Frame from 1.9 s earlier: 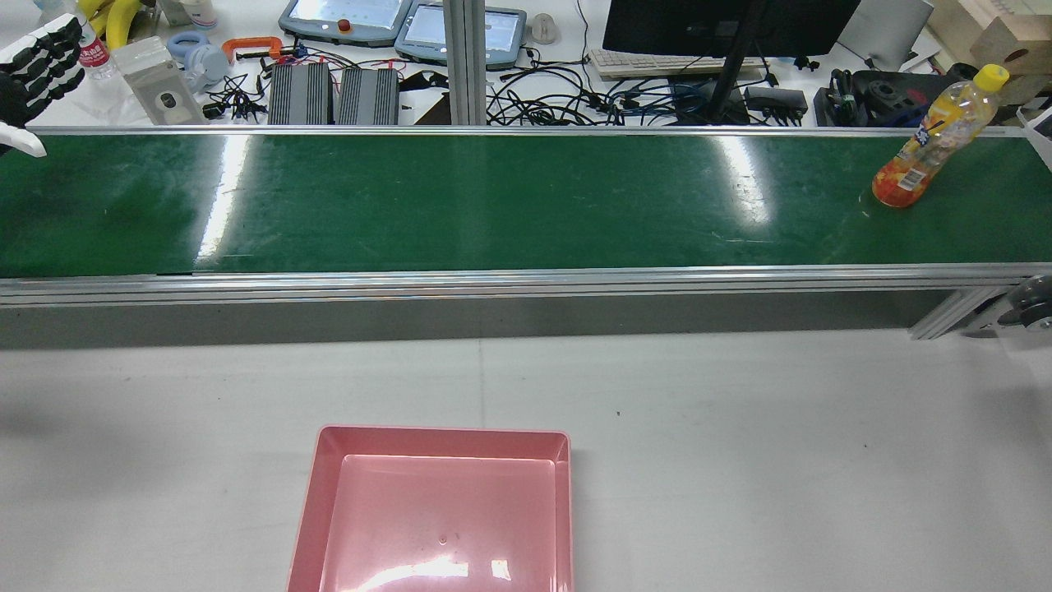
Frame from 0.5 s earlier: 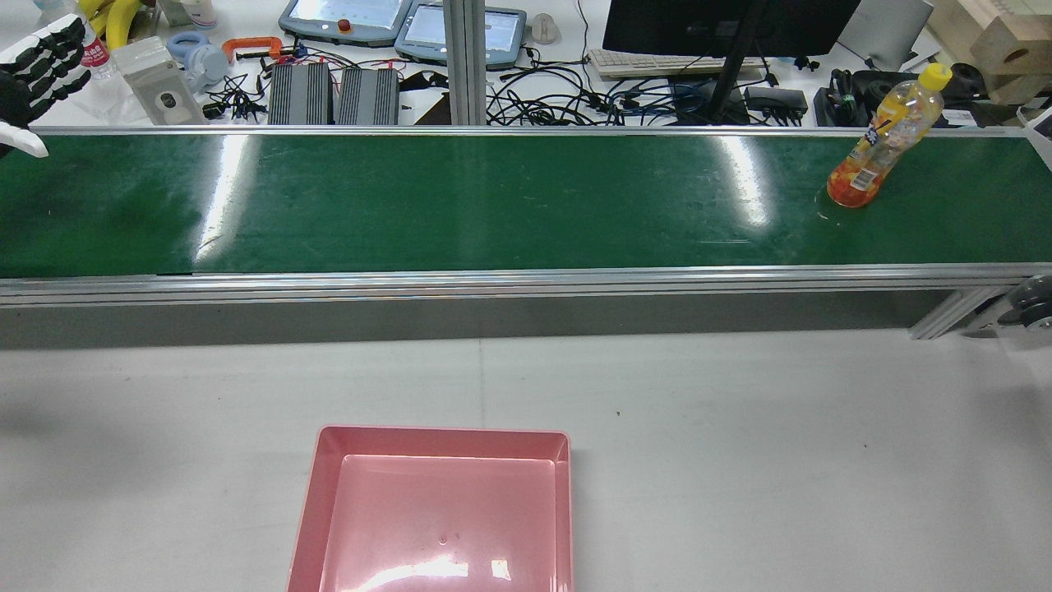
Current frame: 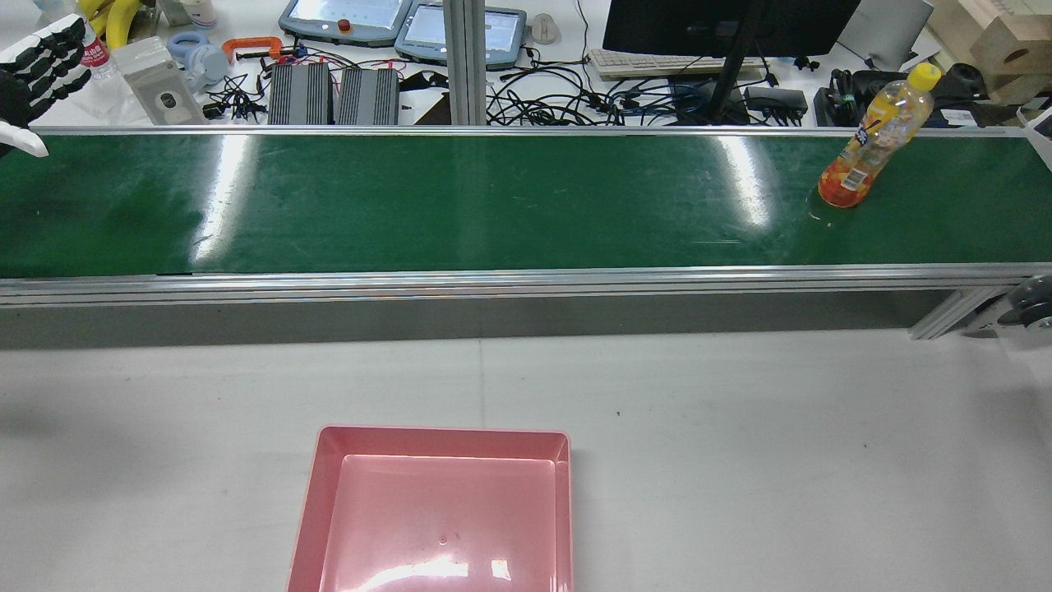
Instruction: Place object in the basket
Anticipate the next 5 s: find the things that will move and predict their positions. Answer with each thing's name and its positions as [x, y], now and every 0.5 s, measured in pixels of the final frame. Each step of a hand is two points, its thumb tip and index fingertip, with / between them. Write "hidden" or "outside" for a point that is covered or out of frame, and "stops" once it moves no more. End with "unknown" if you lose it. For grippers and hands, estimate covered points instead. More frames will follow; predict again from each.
orange drink bottle with yellow cap: [879, 135] [867, 135] [846, 135] [833, 135] [816, 135] [802, 135] [791, 133] [770, 133] [753, 133] [738, 133] [721, 133]
black and white robot hand: [44, 153]/[77, 18] [34, 145]/[67, 8] [27, 141]/[58, 3] [26, 141]/[56, 2] [28, 141]/[59, 2] [25, 139]/[58, 2] [25, 138]/[59, 2] [42, 139]/[65, 2] [58, 144]/[80, 5] [86, 154]/[116, 12] [111, 153]/[141, 14]

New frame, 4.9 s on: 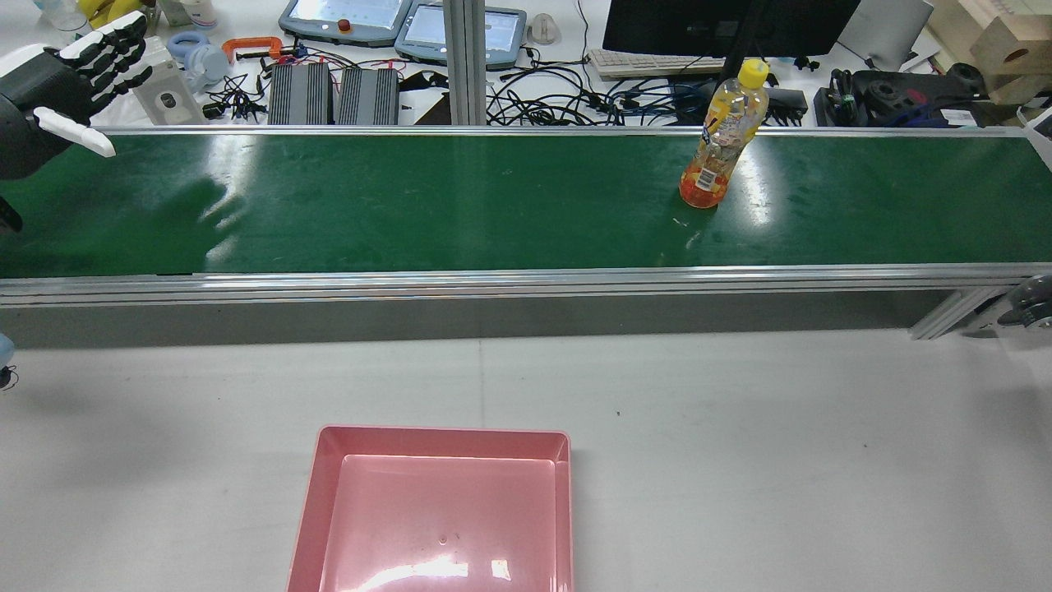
orange drink bottle with yellow cap: [725, 133] [712, 133] [696, 133] [680, 133] [659, 133] [642, 133] [627, 133] [616, 133] [603, 133] [583, 133] [563, 133]

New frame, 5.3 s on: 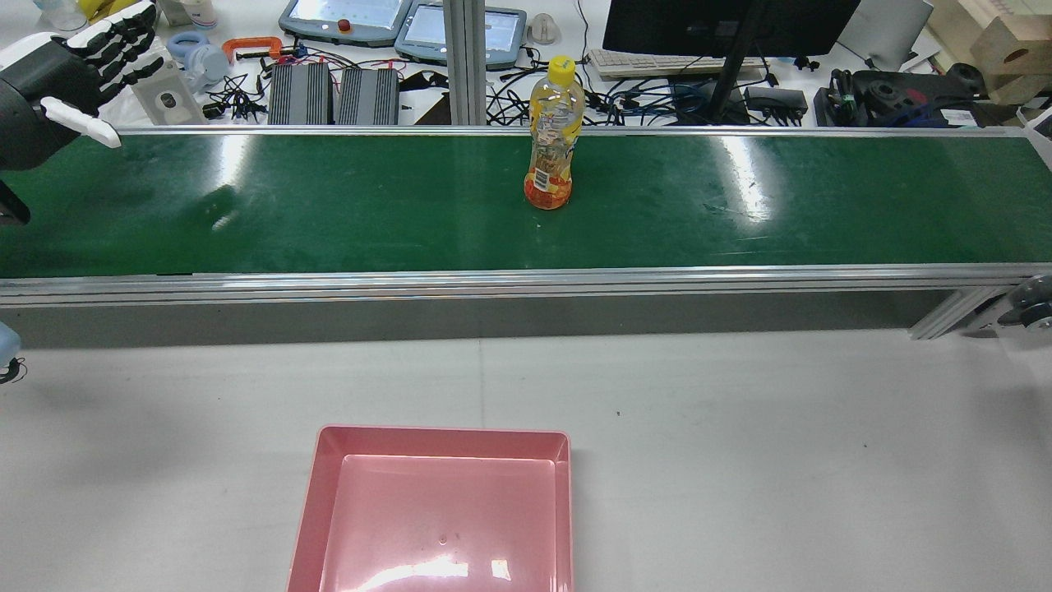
orange drink bottle with yellow cap: [554, 133] [548, 133] [524, 133] [513, 133] [493, 133] [474, 133] [454, 133] [434, 133] [417, 132] [404, 132] [391, 132]
black and white robot hand: [118, 143]/[151, 3] [118, 143]/[153, 2] [118, 142]/[153, 2] [119, 141]/[154, 1] [122, 139]/[159, 0] [173, 137]/[212, 1] [248, 136]/[290, 3] [324, 135]/[368, 4] [360, 137]/[404, 7] [357, 147]/[401, 19] [352, 156]/[393, 31]

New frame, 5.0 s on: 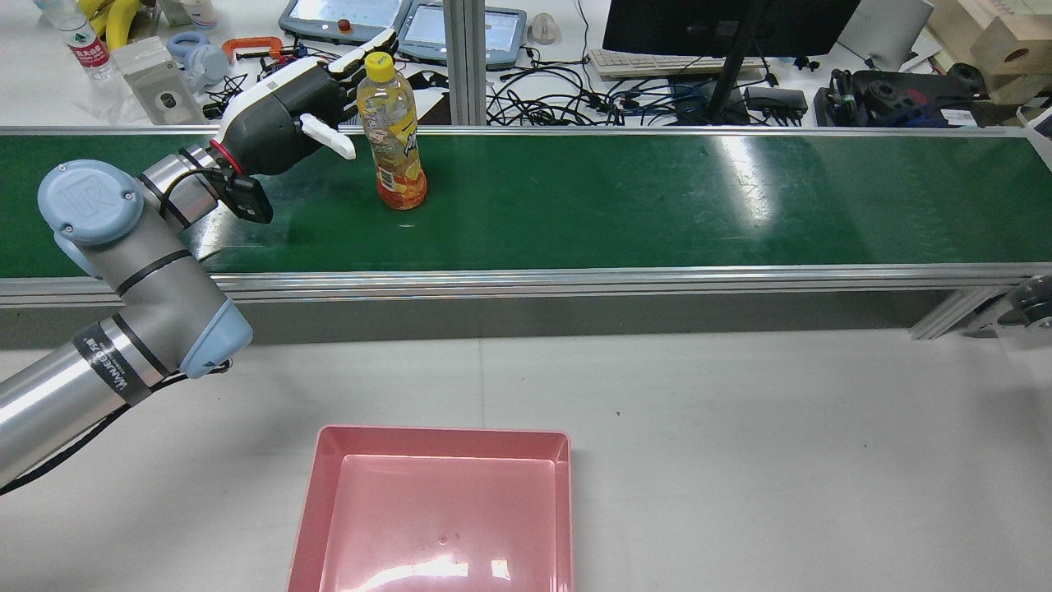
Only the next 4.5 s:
orange drink bottle with yellow cap: [391, 132] [372, 129] [359, 124] [352, 114] [345, 113] [320, 168] [309, 283] [375, 380] [463, 440] [533, 431]
black and white robot hand: [352, 156]/[393, 31] [358, 159]/[400, 37] [362, 152]/[398, 59] [362, 133]/[386, 102] [358, 128]/[374, 134] [331, 191]/[349, 191] [316, 315]/[339, 304] [382, 420]/[404, 407] [446, 488]/[492, 440] [462, 482]/[557, 354]

